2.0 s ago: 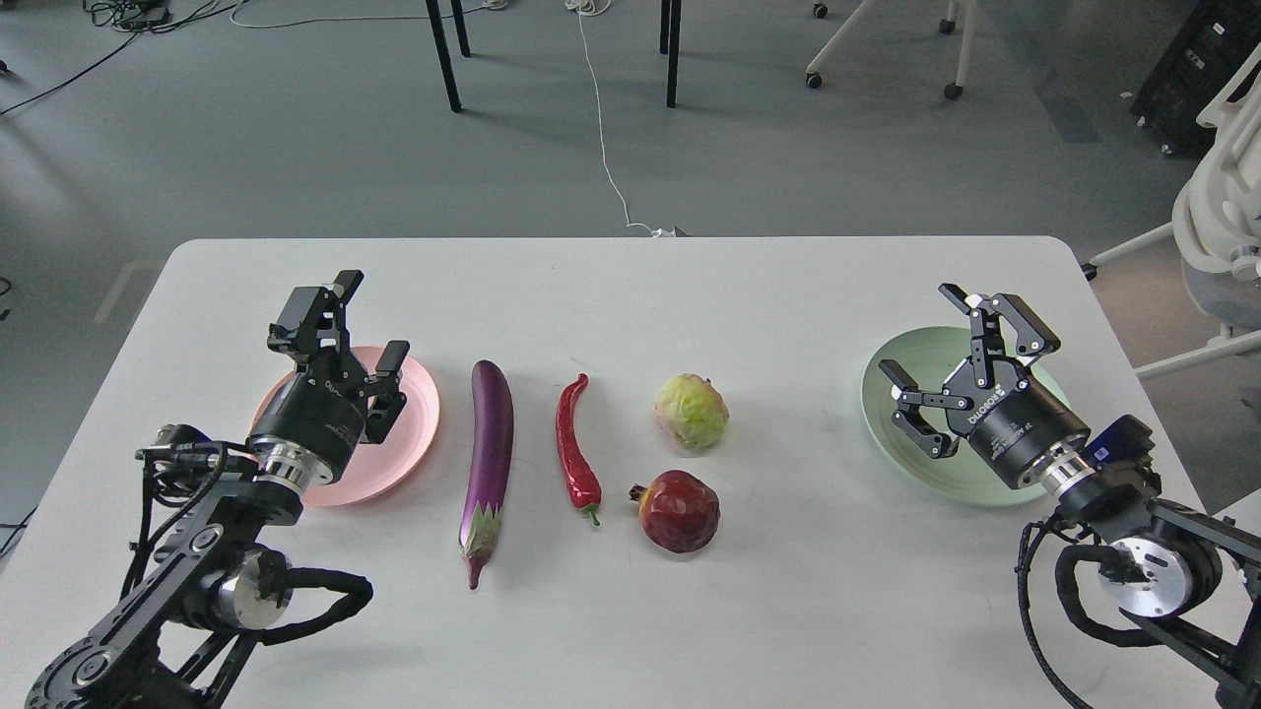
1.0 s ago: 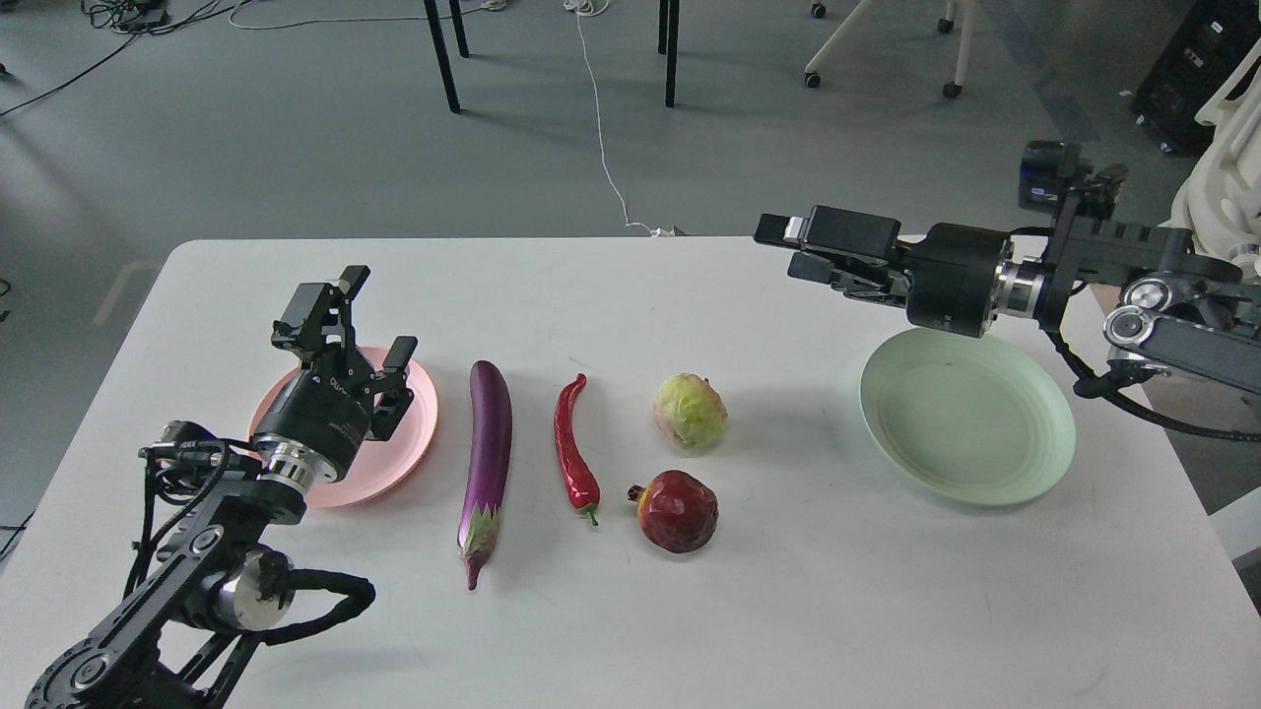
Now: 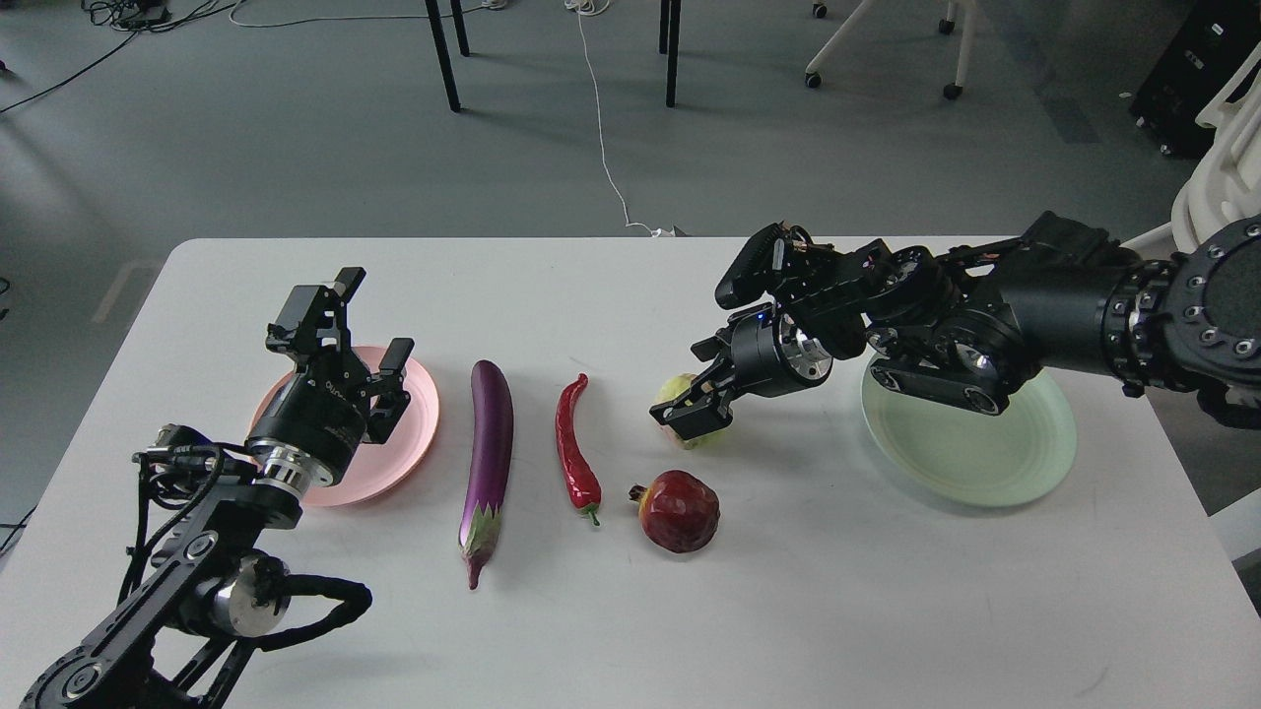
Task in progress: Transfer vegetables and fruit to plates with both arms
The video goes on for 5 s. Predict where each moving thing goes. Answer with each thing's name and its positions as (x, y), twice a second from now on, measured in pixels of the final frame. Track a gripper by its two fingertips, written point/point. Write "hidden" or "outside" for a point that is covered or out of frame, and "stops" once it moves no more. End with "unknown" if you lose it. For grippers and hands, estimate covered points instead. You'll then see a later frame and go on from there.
pale green round fruit: (692, 412) (691, 412) (690, 409) (698, 387) (774, 312) (935, 337) (996, 370) (1001, 368) (998, 371) (997, 372) hidden
robot's right gripper: (657, 417)/(696, 361) (652, 426)/(689, 368) (665, 427)/(691, 384) (674, 423)/(692, 392) (765, 320)/(789, 289) (918, 357)/(947, 327) (980, 392)/(1017, 358) (968, 381)/(1020, 332) (799, 339)/(845, 291) (683, 449)/(722, 392) (656, 515)/(690, 454)

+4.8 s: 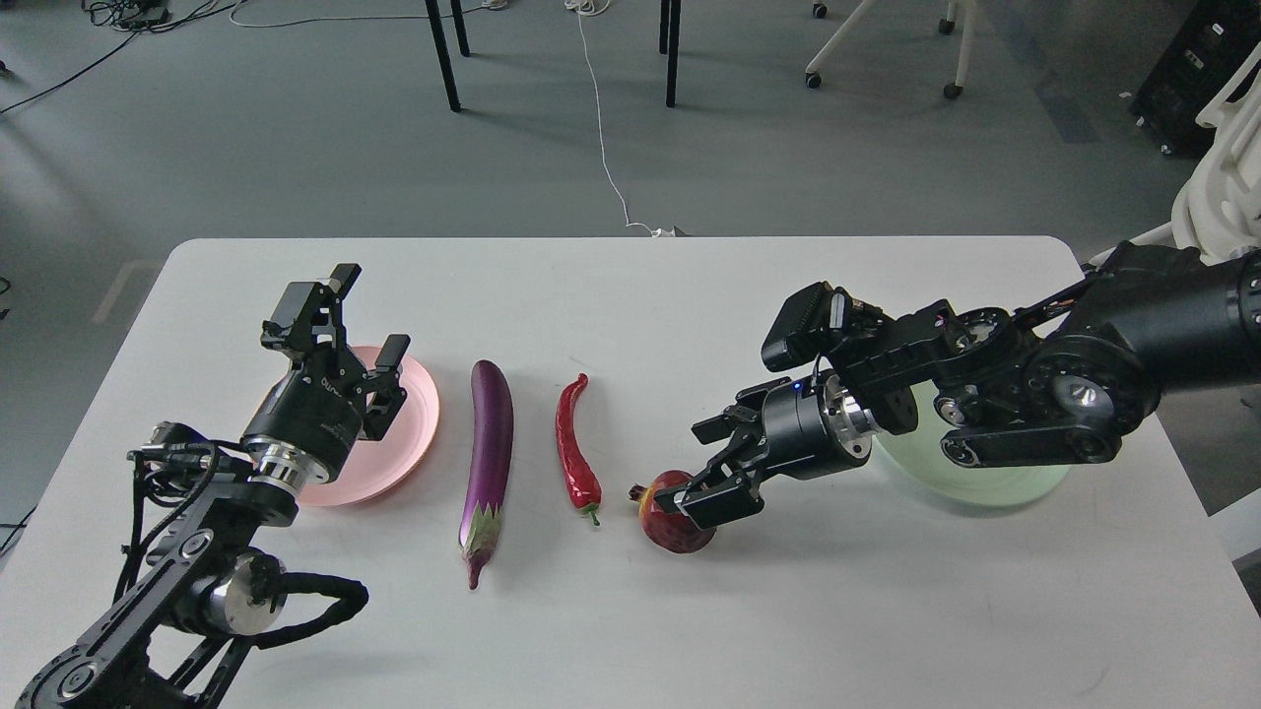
dark red pomegranate: (678, 512) (678, 512) (678, 512) (680, 474) (795, 413) (914, 394) (937, 423) stops
robot's left gripper: (349, 265)/(400, 330) (342, 262)/(394, 326) (333, 258)/(386, 322) (331, 258)/(384, 322) (333, 258)/(386, 323) (344, 263)/(396, 327) (343, 263)/(395, 328) (343, 264)/(394, 328) (345, 261)/(396, 326) (352, 179)/(394, 245) (642, 389)/(596, 352)
robot's right gripper: (661, 503)/(696, 444) (649, 522)/(680, 459) (653, 536)/(679, 481) (653, 513)/(669, 477) (782, 395)/(798, 359) (922, 407)/(943, 372) (912, 442)/(947, 384) (793, 266)/(844, 222) (873, 122)/(877, 188) (921, 196)/(875, 267) (939, 198)/(891, 270)

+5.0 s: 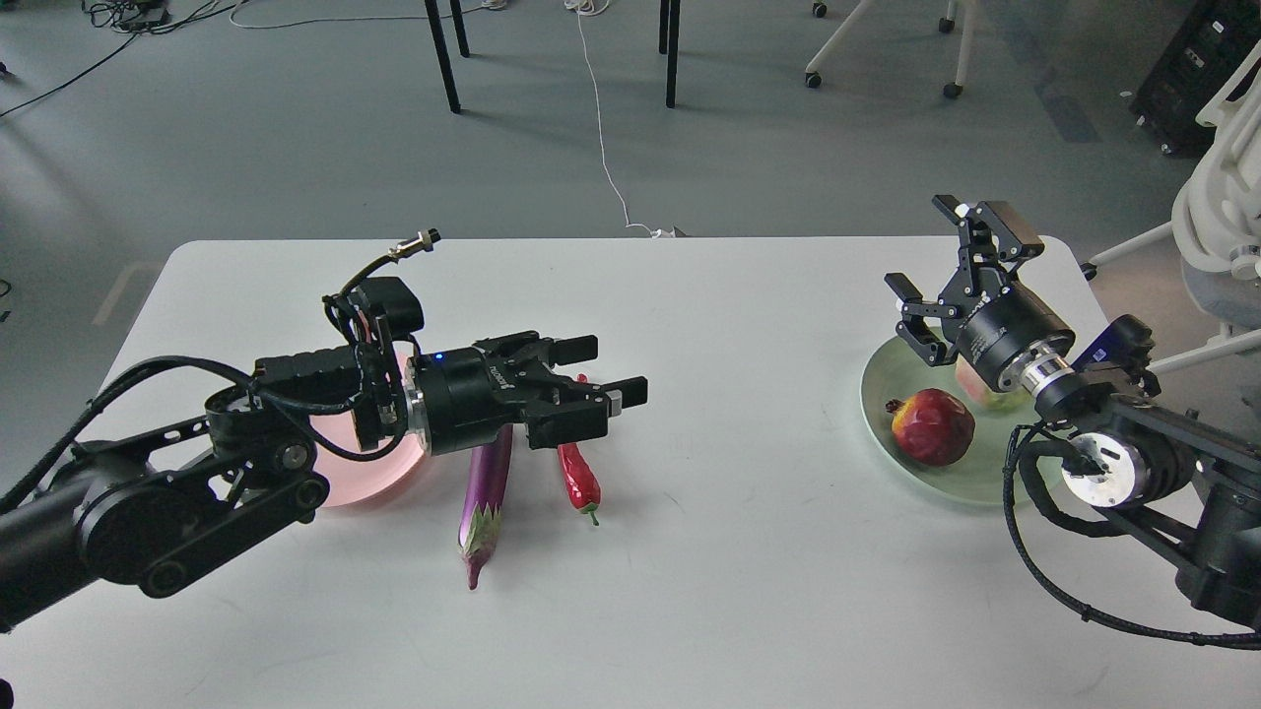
red chili pepper: (573, 451) (573, 451) (573, 451) (573, 451) (573, 451) (572, 455) (616, 440) (583, 392) (401, 401) (343, 415) (330, 413)
robot's left gripper: (641, 393)/(595, 354) (600, 439)/(555, 386) (606, 410)/(548, 375) (603, 427)/(545, 394) (602, 445)/(546, 412) (587, 442)/(572, 434) (626, 437)/(616, 431) (628, 353)/(616, 349) (411, 378)/(399, 375) (358, 381)/(321, 376) (399, 350)/(345, 341)
robot's right gripper: (940, 198)/(892, 270) (962, 194)/(913, 266) (964, 204)/(915, 276) (964, 205)/(916, 277) (964, 206)/(915, 278) (963, 209)/(915, 280) (963, 209)/(915, 280) (963, 209)/(915, 280) (956, 211)/(909, 282) stops

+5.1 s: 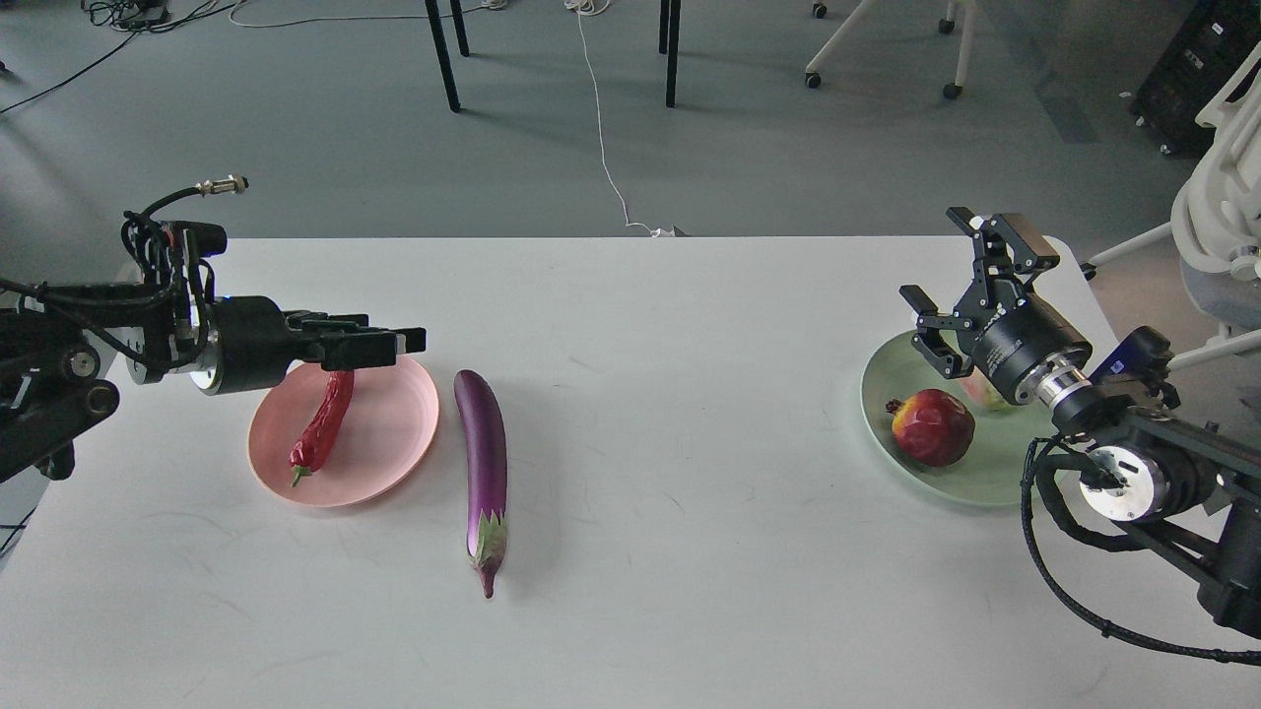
long purple eggplant: (487, 479) (487, 479) (487, 479) (487, 479) (487, 479) (487, 479) (487, 479) (491, 454) (498, 413) (442, 416) (382, 424)
robot's left gripper: (423, 332)/(370, 324) (482, 403)/(422, 407) (538, 448)/(474, 457) (547, 465)/(482, 468) (506, 477)/(440, 480) (503, 490)/(437, 494) (502, 488)/(462, 490) (491, 499)/(484, 499) (547, 442)/(540, 441) (414, 454)/(407, 448) (380, 463)/(341, 439)

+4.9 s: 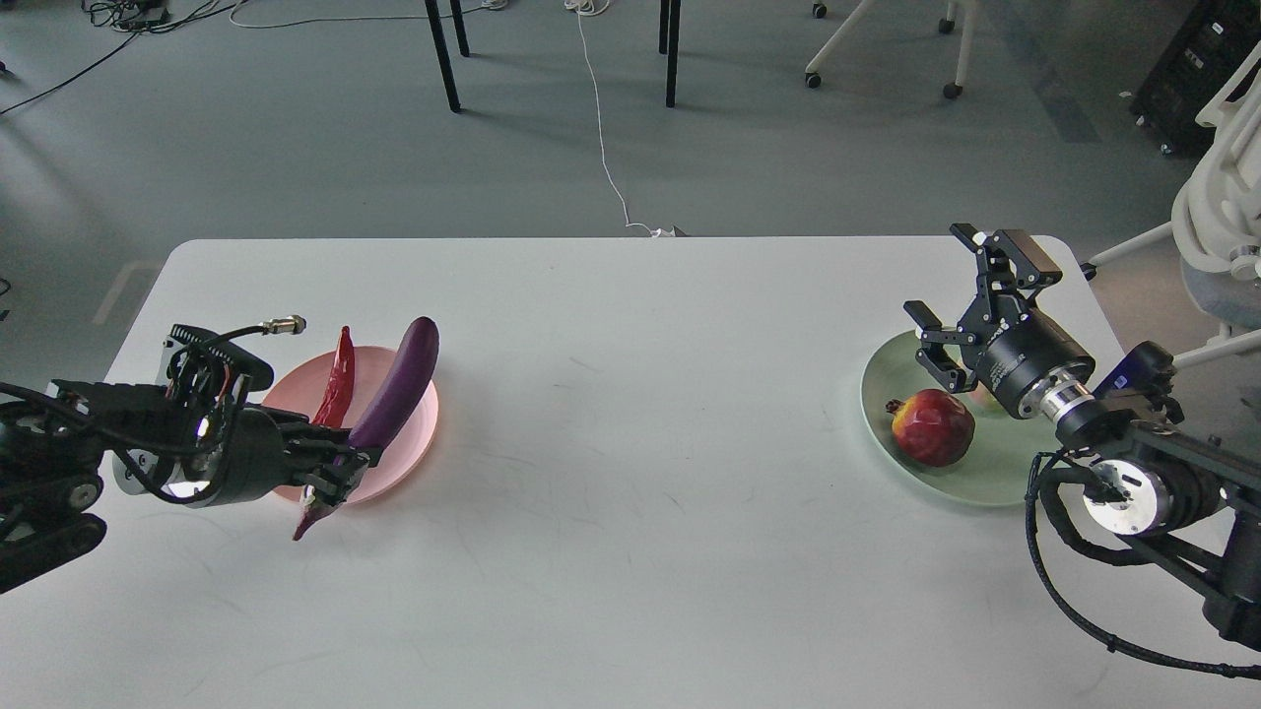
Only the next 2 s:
robot's left gripper: (374, 456)/(351, 442) (386, 449)/(325, 418) (447, 215)/(408, 246) (345, 169)/(387, 238) unknown
robot's right gripper: (955, 227)/(909, 298) (952, 228)/(906, 298) (942, 223)/(896, 294) (911, 194)/(857, 265) unknown

